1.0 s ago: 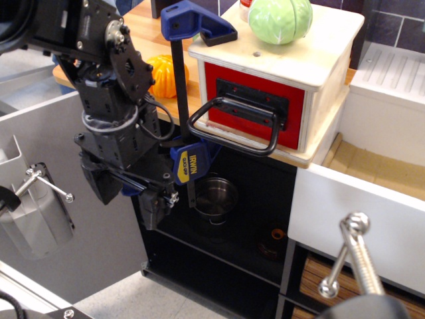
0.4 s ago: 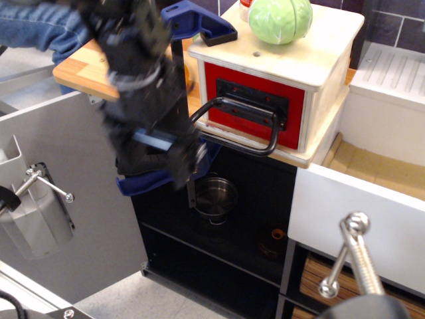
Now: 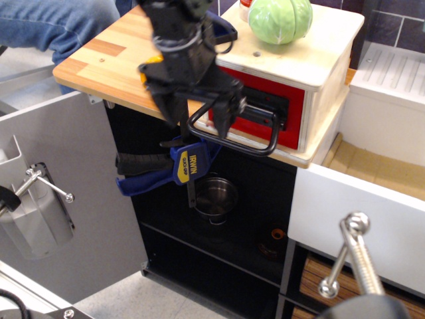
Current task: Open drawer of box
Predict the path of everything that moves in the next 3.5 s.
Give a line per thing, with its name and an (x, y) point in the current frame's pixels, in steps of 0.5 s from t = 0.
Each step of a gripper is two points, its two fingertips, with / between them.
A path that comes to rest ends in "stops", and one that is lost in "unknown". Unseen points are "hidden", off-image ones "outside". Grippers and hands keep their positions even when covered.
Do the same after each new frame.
red-fronted wooden drawer with black handle: (264, 94) (264, 94) (264, 94) (248, 119) (231, 144) stops
black robot gripper: (172, 124)/(222, 136) (204, 126)/(253, 140) (207, 140)/(256, 156) (188, 174)/(239, 191) (169, 208)/(223, 227) (155, 246)/(212, 271) (160, 214)/(218, 235) (157, 213)/(215, 234)

